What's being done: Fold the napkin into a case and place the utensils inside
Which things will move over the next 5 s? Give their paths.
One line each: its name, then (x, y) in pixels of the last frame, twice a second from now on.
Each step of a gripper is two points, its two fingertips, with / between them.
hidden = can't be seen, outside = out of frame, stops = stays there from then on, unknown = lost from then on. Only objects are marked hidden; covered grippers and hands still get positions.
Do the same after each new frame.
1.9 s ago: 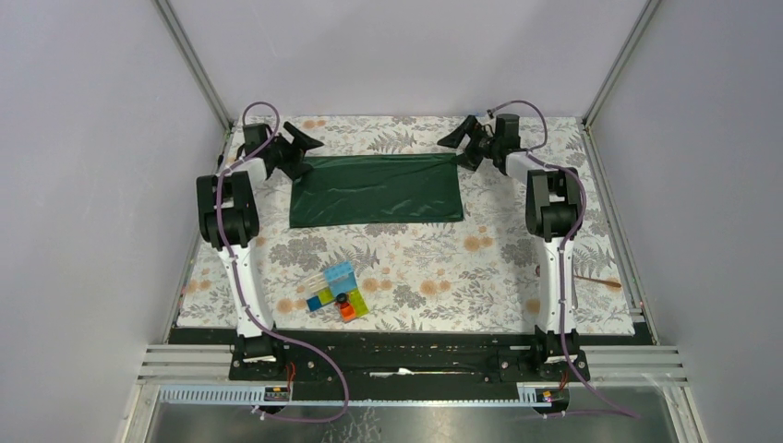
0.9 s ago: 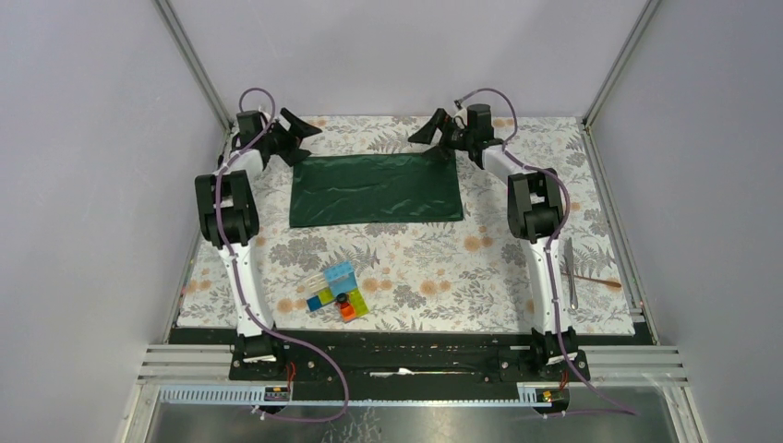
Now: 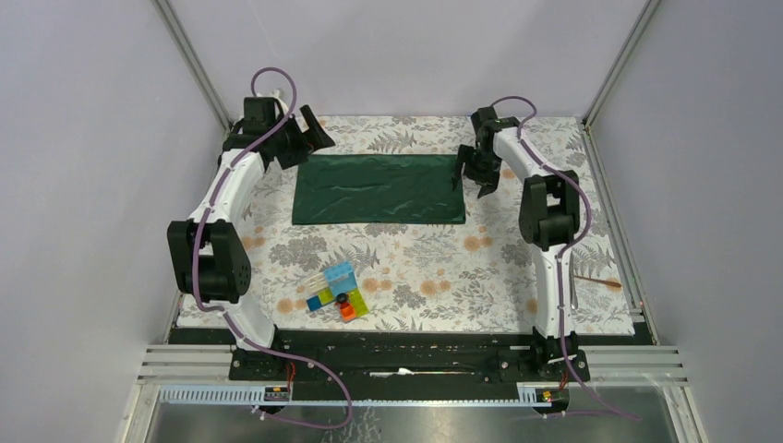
dark green napkin: (379, 190) (379, 190) (385, 191) (401, 194) (417, 197) (427, 199) (411, 200) (394, 201) (387, 199) stops
robot's right gripper: (454, 189)/(477, 196) (450, 196)/(468, 198) (450, 198)/(463, 199) (459, 199)/(459, 199) (484, 210)/(484, 210) (510, 208)/(510, 208) (457, 186)/(457, 186) (391, 199)/(391, 199) (364, 197)/(364, 197) (354, 196)/(354, 196) (350, 194)/(350, 194)

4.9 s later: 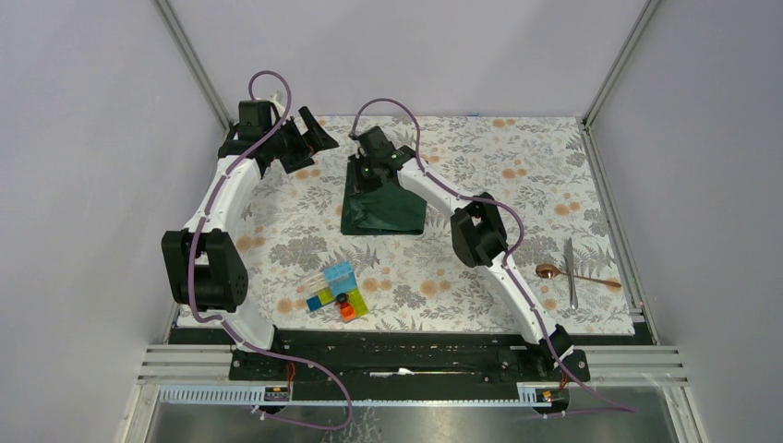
robot's left gripper: (313, 160)/(336, 143) (313, 159)/(336, 142) (313, 159)/(335, 142) (326, 173)/(351, 159) (324, 211)/(348, 200) (330, 217)/(342, 212) (336, 220)/(343, 217) (339, 220)/(340, 220) (343, 227)/(343, 227) stops
robot's right gripper: (350, 194)/(350, 194) (348, 194)/(348, 194) (340, 201)/(358, 200) (392, 191)/(417, 193) (414, 226)/(438, 231) (411, 225)/(433, 230) (411, 224)/(433, 229) (411, 226)/(433, 231) (410, 226)/(433, 231) (409, 225)/(431, 230) (398, 223)/(419, 229)

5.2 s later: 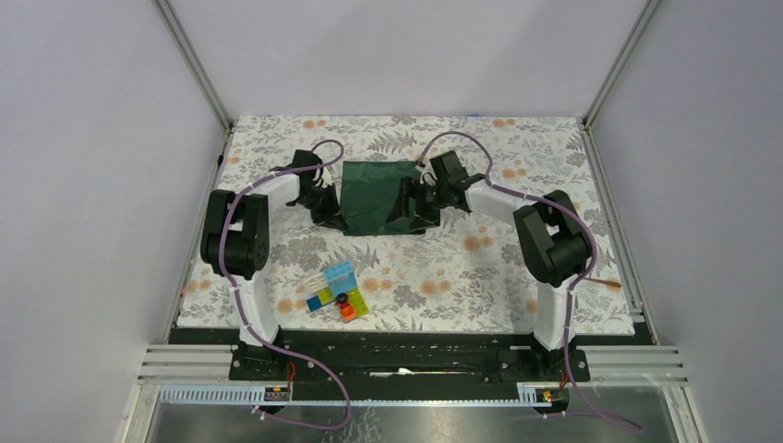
dark green napkin: (383, 198) (383, 198) (383, 198) (395, 197) (409, 196) (410, 197) (399, 186) stops
robot's left gripper: (347, 228)/(347, 228) (343, 229)/(347, 227) (335, 223)/(343, 220) (345, 227)/(352, 223) (399, 244)/(410, 237) (369, 217)/(398, 210) (330, 186)/(353, 170) (351, 195)/(368, 183) (349, 225)/(372, 211) (357, 229)/(369, 218) (363, 223)/(370, 214)
robot's right gripper: (389, 221)/(409, 227) (394, 221)/(416, 226) (397, 218)/(419, 224) (416, 212)/(440, 218) (441, 219)/(465, 228) (441, 211)/(463, 223) (425, 162)/(442, 171) (435, 182)/(456, 192) (440, 204)/(461, 216) (438, 209)/(449, 224) (440, 211)/(448, 223)

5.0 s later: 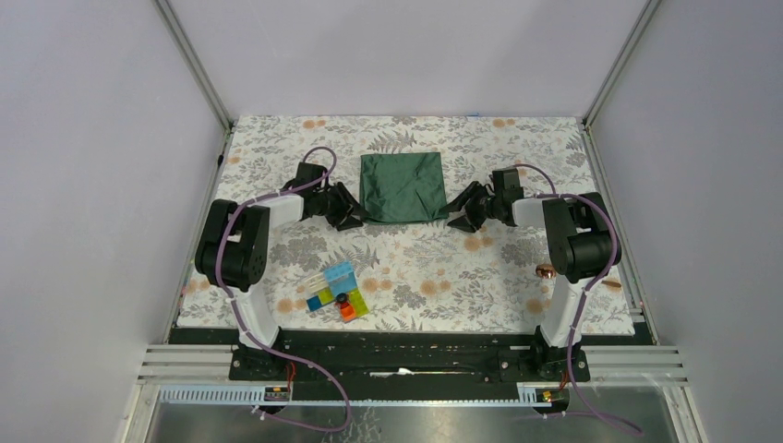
robot's left gripper: (363, 223)/(370, 215) (365, 218)/(367, 216) (365, 217)/(365, 217) (363, 218)/(363, 218) (364, 218)/(364, 218) (363, 218)/(363, 218) (363, 218)/(363, 218) (364, 218)/(364, 218) (363, 198)/(363, 198) (362, 219)/(362, 219) (362, 219)/(362, 219)
robot's right gripper: (440, 211)/(448, 222) (442, 213)/(447, 221) (441, 214)/(444, 219) (439, 214)/(442, 220) (437, 216)/(439, 220) (437, 216)/(439, 220) (438, 218)/(439, 219) (438, 215)/(438, 215) (432, 188)/(432, 188) (432, 202)/(432, 202) (433, 202)/(433, 202)

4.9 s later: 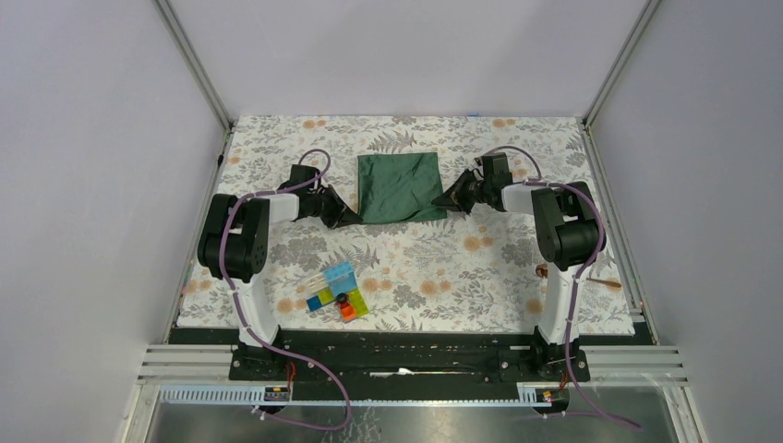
robot's left gripper: (361, 219)/(361, 219) (361, 221)/(361, 221) (353, 222)/(360, 215) (367, 201)/(367, 201) (366, 214)/(366, 214) (365, 211)/(369, 207) (365, 218)/(366, 217) (361, 204)/(366, 199) (368, 208)/(368, 208) (364, 215)/(364, 215) (364, 215)/(364, 215)
robot's right gripper: (433, 203)/(433, 203) (434, 202)/(434, 202) (435, 206)/(435, 206) (436, 207)/(436, 207) (439, 203)/(451, 210) (413, 205)/(424, 212) (417, 208)/(429, 215) (423, 195)/(441, 203) (371, 191)/(375, 195) (356, 189)/(361, 193) (349, 170)/(356, 175)

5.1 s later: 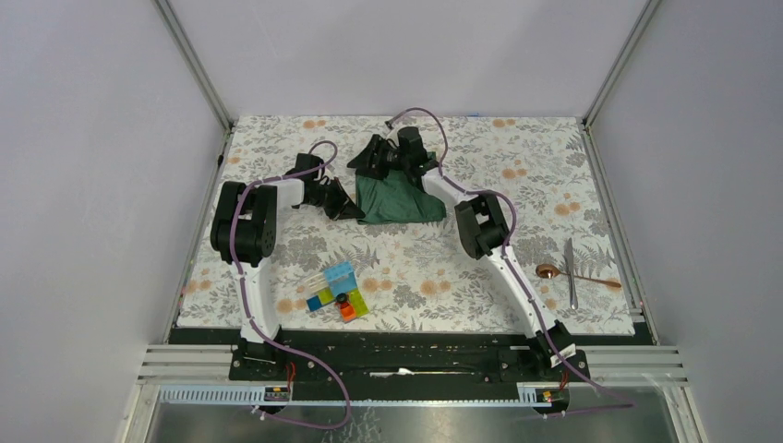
robot's left gripper: (364, 215)/(364, 215) (364, 213)/(364, 213) (365, 195)/(372, 185) (377, 158)/(377, 158) (365, 165)/(365, 165) (361, 163)/(363, 159) (361, 198)/(361, 198) (364, 190)/(367, 187) (366, 215)/(367, 214) (357, 205)/(363, 201) (358, 222)/(362, 219)
robot's right gripper: (348, 166)/(356, 172) (350, 145)/(362, 153) (387, 130)/(406, 139) (410, 146)/(419, 152) (426, 148)/(433, 155) (439, 150)/(451, 161) (421, 187)/(431, 198) (434, 187)/(448, 197) (432, 191)/(445, 202) (439, 202)/(455, 212) (441, 210)/(452, 217)

